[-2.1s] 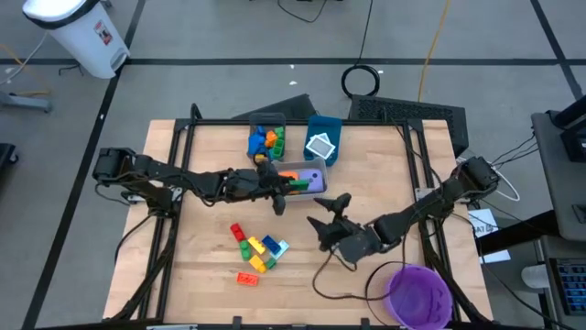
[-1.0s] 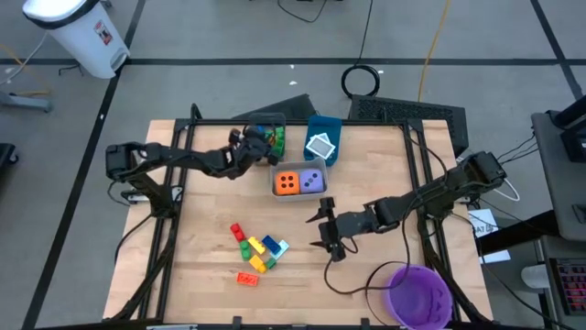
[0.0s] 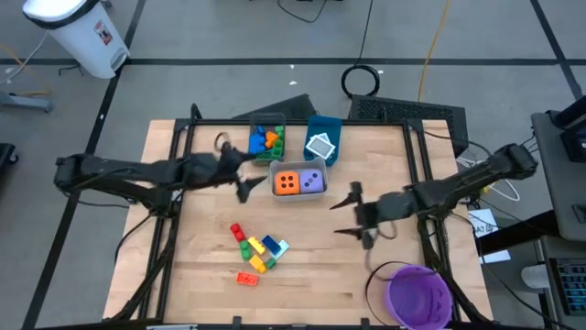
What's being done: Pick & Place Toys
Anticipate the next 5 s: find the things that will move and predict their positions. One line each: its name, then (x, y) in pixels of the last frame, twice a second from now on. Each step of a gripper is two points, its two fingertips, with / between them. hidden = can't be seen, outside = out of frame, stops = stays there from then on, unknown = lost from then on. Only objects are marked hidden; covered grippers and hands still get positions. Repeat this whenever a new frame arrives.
robot's left gripper: (259, 157)/(267, 176) (234, 165)/(237, 186) (233, 162)/(236, 184) (233, 162)/(236, 184) (233, 162)/(236, 184) (233, 162)/(236, 184) (233, 162)/(236, 184) (233, 162)/(236, 184) (233, 162)/(234, 180) (238, 170)/(236, 189) (258, 206)/(256, 227)
robot's right gripper: (333, 230)/(329, 211) (353, 198)/(354, 180) (354, 204)/(353, 185) stops

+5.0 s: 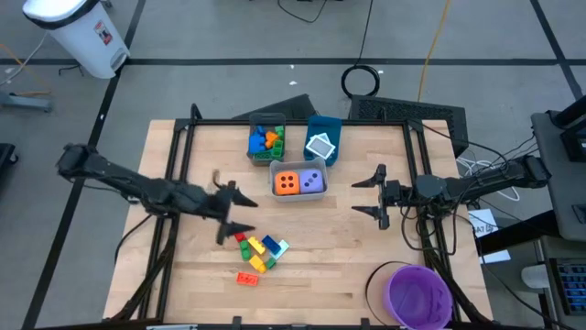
robot's left gripper: (258, 206)/(256, 227) (266, 201)/(270, 221) (240, 208)/(251, 222) (236, 215)/(247, 228) (232, 218)/(244, 229) (231, 220)/(245, 229) (242, 222)/(248, 226) (248, 214)/(251, 217) (245, 203)/(254, 209) (239, 225)/(248, 229) (240, 226)/(246, 229)

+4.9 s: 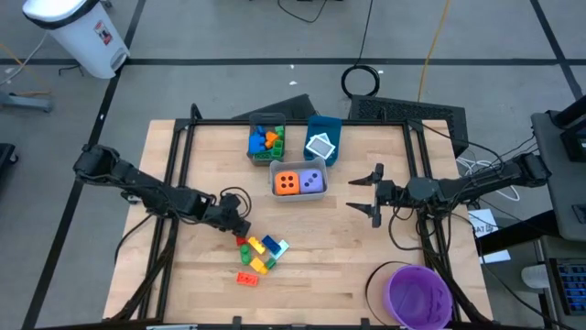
red toy brick: (241, 237) (239, 240) (238, 243) (239, 242) (239, 242) (239, 242) (241, 240) (249, 230) (256, 226) (262, 223) (264, 191)
robot's left gripper: (240, 225)/(247, 228) (243, 227)/(247, 230) (242, 225)/(246, 229) (248, 211)/(252, 216) (266, 239)/(266, 239) (267, 272)/(265, 280) (222, 250)/(226, 260) (245, 219)/(249, 227) (259, 220)/(265, 233) (260, 218)/(264, 229) (271, 211)/(273, 218)

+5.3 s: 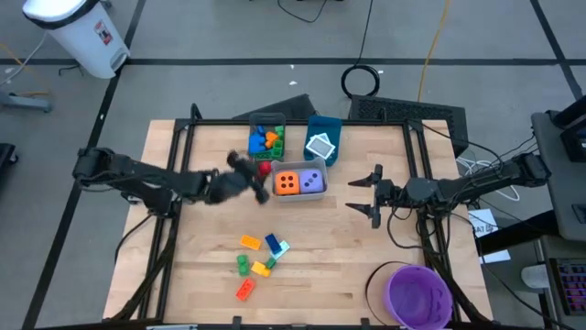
red toy brick: (264, 169) (268, 150) (270, 140) stops
dark blue toy brick: (273, 243) (273, 243) (273, 243) (273, 243) (276, 242) (284, 237) (292, 231) (294, 232) (295, 233) (297, 230) (286, 190)
light blue toy brick: (280, 249) (280, 249) (280, 249) (280, 249) (283, 248) (290, 243) (298, 238) (300, 238) (303, 237) (304, 231) (301, 232)
robot's left gripper: (267, 164)/(272, 170) (263, 135)/(270, 139) (269, 137)/(279, 148) (271, 215)/(270, 232) (276, 233)/(273, 249) (283, 225)/(281, 238) (285, 226)/(285, 227) (302, 218)/(302, 232) (300, 224)/(296, 242) (298, 229)/(297, 237) (293, 205)/(293, 213)

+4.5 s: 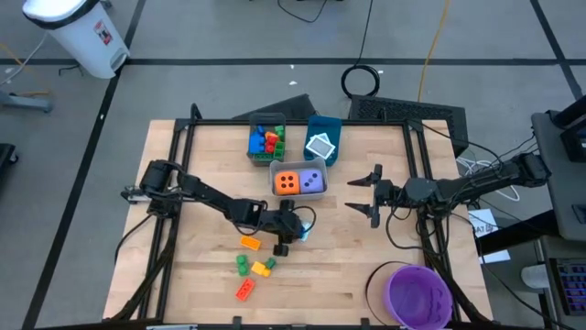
dark blue toy brick: (297, 230) (286, 190) (277, 151) (271, 129) stops
robot's left gripper: (298, 229)/(297, 237) (293, 205)/(293, 213) (280, 139)/(284, 146) (268, 128)/(275, 133) (270, 130)/(282, 142) (292, 200)/(296, 218) (298, 222)/(305, 239) (291, 220)/(299, 236) (290, 224)/(293, 230) (284, 203)/(287, 210) (270, 142)/(275, 148)

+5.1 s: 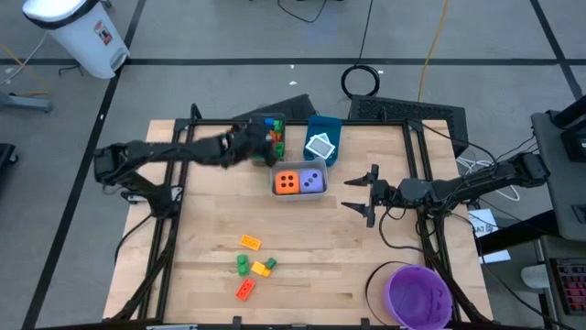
long yellow toy brick: (251, 242) (251, 242) (251, 242) (251, 242) (254, 244) hidden hidden hidden (277, 134) (270, 127) (266, 122)
robot's left gripper: (266, 134)/(272, 139) (267, 126)/(273, 129) (265, 126)/(280, 139) (257, 190)/(262, 210) (244, 225)/(247, 245) (248, 228)/(248, 246) (253, 229)/(253, 243) (267, 213)/(267, 221) (280, 145)/(284, 153) (263, 116)/(269, 120) (262, 119)/(272, 125)

